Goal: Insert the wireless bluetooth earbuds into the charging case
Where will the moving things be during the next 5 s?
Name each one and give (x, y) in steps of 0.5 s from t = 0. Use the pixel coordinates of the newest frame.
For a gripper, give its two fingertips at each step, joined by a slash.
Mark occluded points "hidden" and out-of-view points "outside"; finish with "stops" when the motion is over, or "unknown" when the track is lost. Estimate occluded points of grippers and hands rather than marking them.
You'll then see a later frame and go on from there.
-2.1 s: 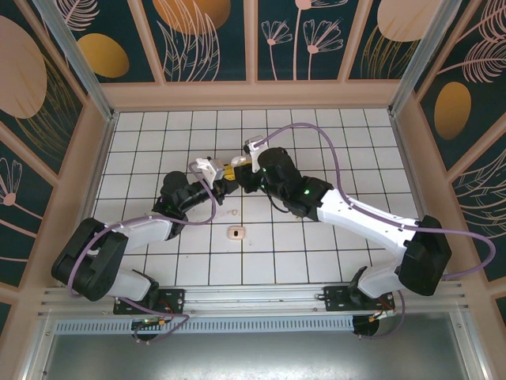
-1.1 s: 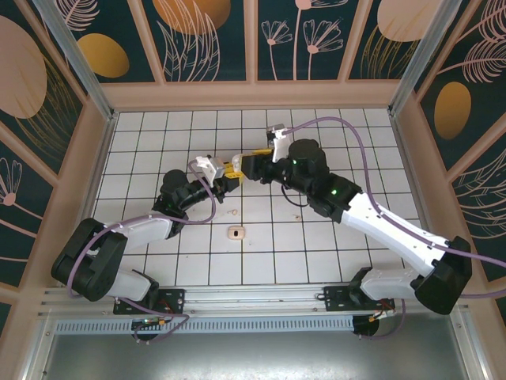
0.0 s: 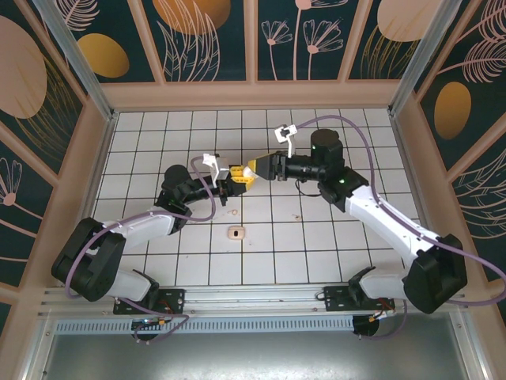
white round charging case: (250, 171) (255, 165) (273, 161) (282, 174) hidden hidden hidden (289, 183) stops
robot's left gripper: (252, 174)/(253, 177) (255, 169)/(256, 171) (273, 168)/(275, 167) (283, 183)/(285, 182) (291, 187)/(294, 185) (288, 188)/(294, 185) (285, 188)/(293, 186) (274, 183)/(284, 181) (238, 199)/(251, 199) (224, 217)/(241, 217) (225, 226)/(243, 226)
robot's right gripper: (249, 164)/(255, 161) (281, 156)/(288, 158) (309, 175)/(317, 182) (310, 184)/(319, 190) (311, 186)/(319, 192) (311, 188)/(319, 195) (311, 189)/(319, 195) (306, 188)/(315, 194) (292, 191)/(302, 197) stops

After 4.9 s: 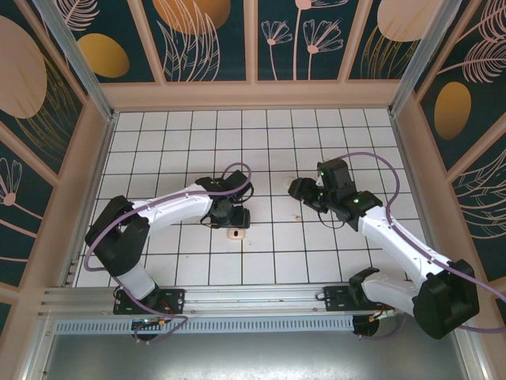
pink charging case: (236, 233) (236, 233) (236, 233) (234, 233) (245, 216) (253, 206) (257, 207) (260, 208) (260, 208) (260, 208) (262, 204)
robot's left gripper: (226, 225)/(243, 225) (225, 229)/(244, 230) (225, 232)/(244, 234) (227, 234)/(242, 235) (237, 212)/(250, 215) (250, 204)/(257, 216) (257, 202)/(262, 214) (259, 201)/(264, 214) (260, 201)/(265, 214) (259, 200)/(265, 215) (261, 194)/(270, 214)
robot's right gripper: (291, 189)/(303, 196) (291, 189)/(303, 196) (291, 189)/(303, 196) (291, 189)/(303, 196) (293, 188)/(305, 194) (280, 190)/(289, 192) (267, 207)/(274, 208) (263, 207)/(270, 207) stops

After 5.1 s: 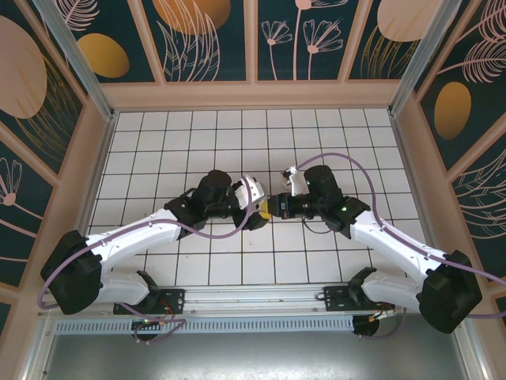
robot's left gripper: (261, 194)/(270, 215) (259, 193)/(268, 215) (252, 197)/(263, 219) (238, 187)/(249, 207) (253, 185)/(256, 208) (259, 190)/(257, 209) (261, 199)/(258, 210) (260, 202)/(259, 207) (259, 201)/(259, 206) (262, 194)/(262, 199) (263, 197)/(263, 203)
robot's right gripper: (265, 206)/(267, 206) (265, 204)/(267, 204) (267, 203)/(269, 203) (271, 200)/(273, 199) (274, 205)/(276, 203) (272, 207)/(273, 204) (269, 207)/(270, 204) (268, 208)/(269, 201) (276, 211)/(283, 192) (269, 208)/(273, 192) (269, 203)/(270, 197)

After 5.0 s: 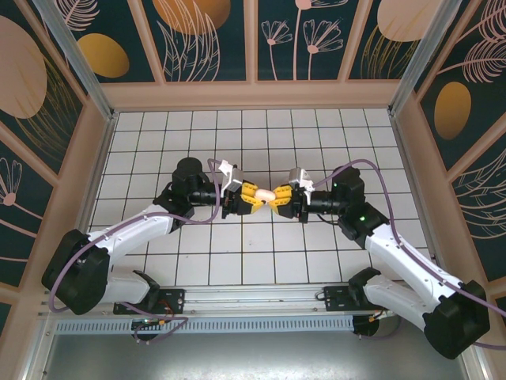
robot's right gripper: (269, 202)/(270, 197) (269, 202)/(270, 197) (268, 204)/(268, 199) (268, 204)/(268, 198) (267, 204)/(267, 199) (268, 202)/(268, 197) (268, 202)/(268, 197) (268, 201)/(268, 196) (268, 201)/(269, 189) (271, 193)/(273, 182) (275, 185)/(280, 175)

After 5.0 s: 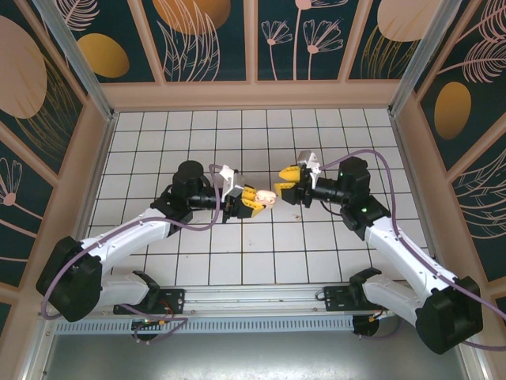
robot's right gripper: (275, 185)/(280, 175) (282, 183)/(288, 175) (271, 203)/(277, 186) (267, 201)/(272, 185) (272, 186)/(280, 173) (274, 185)/(282, 173) (287, 196)/(298, 195) (293, 219)/(304, 222) (290, 221)/(300, 225) (287, 211)/(296, 215) (283, 202)/(293, 206)

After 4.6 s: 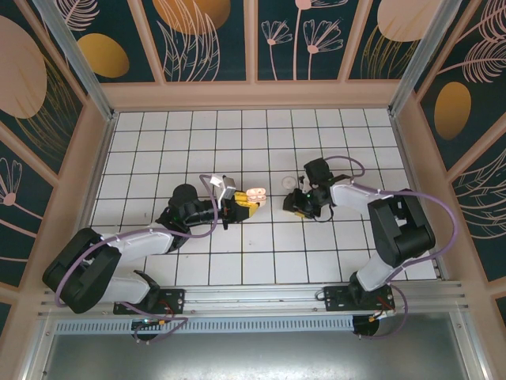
pink charging case: (256, 196) (256, 197) (256, 197) (255, 197) (255, 197) (255, 196) (258, 194) (263, 192) (265, 190) stops
pink earbud: hidden hidden (293, 209) (293, 209) (293, 209) hidden hidden hidden (270, 187) stops
robot's left gripper: (255, 201)/(257, 205) (255, 201)/(256, 205) (255, 202)/(256, 206) (254, 202)/(256, 206) (254, 202)/(256, 206) (254, 201)/(256, 206) (256, 197)/(258, 201) (262, 196)/(264, 200) (265, 193)/(267, 197) stops
robot's right gripper: (286, 209)/(295, 213) (284, 200)/(293, 203) (286, 202)/(296, 202) (284, 208)/(293, 206) (287, 206)/(292, 205) (288, 206)/(292, 205) (291, 194)/(295, 195) (286, 174)/(289, 175) (271, 180)/(274, 181) stops

